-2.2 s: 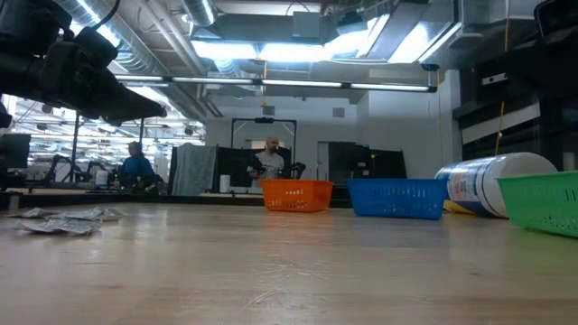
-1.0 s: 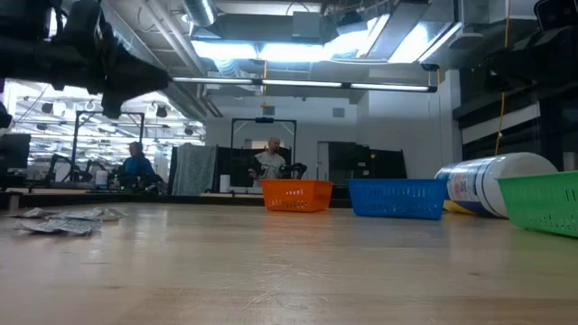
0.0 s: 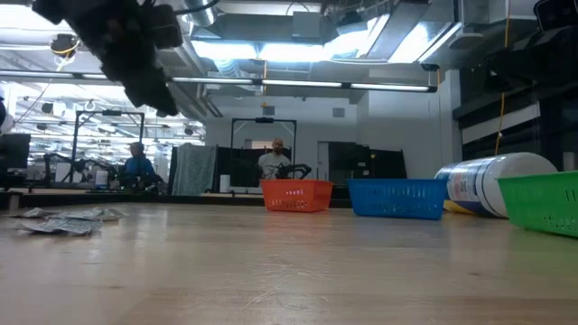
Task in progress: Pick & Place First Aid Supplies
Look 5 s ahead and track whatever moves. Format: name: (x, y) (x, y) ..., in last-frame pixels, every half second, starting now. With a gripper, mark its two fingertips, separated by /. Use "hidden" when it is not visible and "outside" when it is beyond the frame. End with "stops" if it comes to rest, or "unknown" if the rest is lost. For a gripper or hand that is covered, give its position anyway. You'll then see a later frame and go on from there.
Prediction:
tan and white sachet: (34, 214) (34, 214) (34, 214) (31, 213) (29, 207) (71, 164) (176, 54) (226, 2) hidden hidden hidden
robot's left gripper: (175, 114)/(172, 109) (73, 145)/(66, 140) (42, 185)/(32, 186) (42, 214)/(32, 219) (31, 220)/(31, 220) (66, 166)/(66, 166) (168, 23)/(168, 22) outside outside outside outside

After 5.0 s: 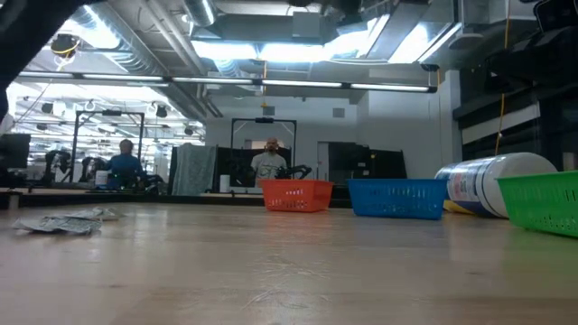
robot's left gripper: outside outside outside outside outside outside outside outside outside (407, 2)/outside outside
robot's right gripper: (496, 73)/(492, 74) (496, 73)/(492, 74) (496, 73)/(492, 74) (496, 73)/(492, 74) (496, 73)/(492, 74) (496, 73)/(492, 74) (496, 73)/(492, 74) (490, 66)/(486, 67) (479, 68)/(476, 70) (569, 110)/(562, 113) outside

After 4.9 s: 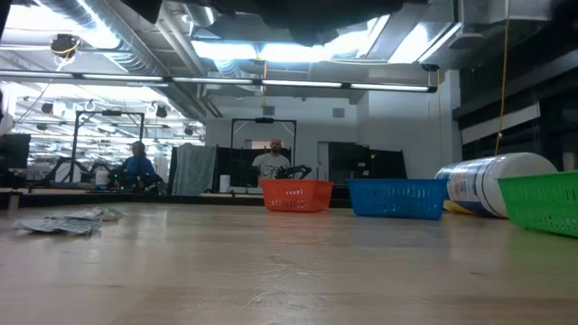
tan and white sachet: hidden hidden hidden hidden hidden hidden hidden (526, 225) (473, 224) (452, 224) (452, 224)
green plastic basket: (562, 205) (562, 205) (562, 205) (562, 205) (562, 205) (562, 205) (552, 205) (518, 204) (468, 203) (448, 202) (448, 202)
robot's left gripper: outside outside outside outside (368, 2)/outside (365, 6)/outside (364, 8)/outside (364, 8)/outside (361, 15)/(362, 7) (336, 31)/(336, 27) (288, 5)/outside
robot's right gripper: outside outside outside outside outside/(574, 12) outside outside/(570, 215) (438, 207)/(433, 206) (383, 120)/(379, 120) (413, 134)/(411, 134) (398, 180)/(397, 180)

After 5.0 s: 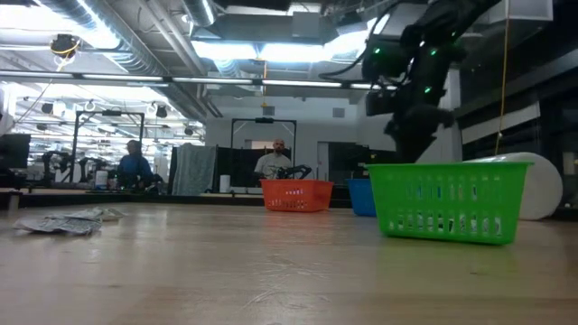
blue plastic basket: (397, 198) (397, 198) (353, 197) stops
orange plastic basket: (296, 195) (296, 195) (293, 195) (293, 195) (293, 195) (284, 195) (263, 194) (258, 194) stops
robot's left gripper: (288, 5)/outside outside (256, 11)/(251, 6) outside outside outside outside outside outside outside outside
robot's right gripper: (398, 180)/(397, 180) (360, 210)/(360, 210) (300, 171)/(300, 172) (281, 138)/(281, 139) (299, 177)/(300, 178) (268, 195)/(268, 195) (217, 131)/(216, 133) (273, 77)/(272, 81) (339, 69)/(338, 72) (430, 41)/(429, 45) (463, 47)/(460, 50)

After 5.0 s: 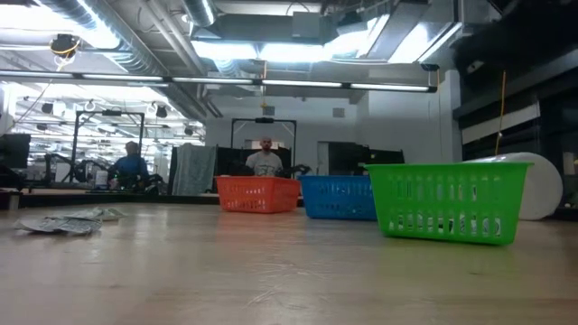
white and yellow sachet: (98, 215) (98, 215) (98, 215) (98, 215) (98, 215) (98, 215) (98, 215) (100, 215) (109, 214) stops
robot's left gripper: outside outside outside outside (187, 18)/(179, 3) (134, 129)/(134, 128) (127, 181)/(130, 184) (97, 196)/(98, 202) (110, 192)/(112, 197) (120, 191)/(123, 195) (119, 208)/(121, 212)
robot's right gripper: (463, 47)/(460, 50) (491, 67)/(487, 69) (485, 66)/(482, 68) (486, 77)/(482, 78) (480, 85)/(477, 86) stops

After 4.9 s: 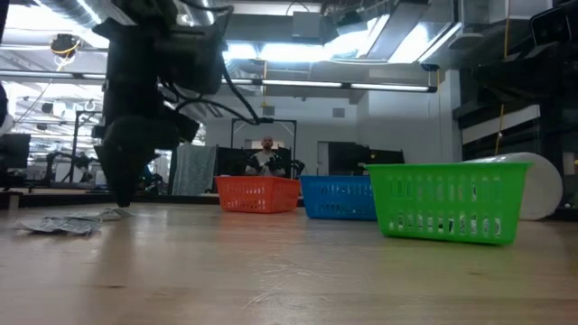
white and yellow sachet: (109, 215) (107, 215) (126, 214) (231, 163) (317, 119) (343, 111) (347, 149) (345, 199) (345, 209) stops
robot's left gripper: (120, 203)/(123, 207) (114, 215)/(116, 218) (131, 213)/(131, 213) (218, 180)/(218, 180) (310, 99)/(310, 99) (332, 95)/(332, 95) (335, 114)/(335, 114) (331, 116)/(338, 114) (337, 69)/(344, 64) (284, 12)/(288, 4) outside

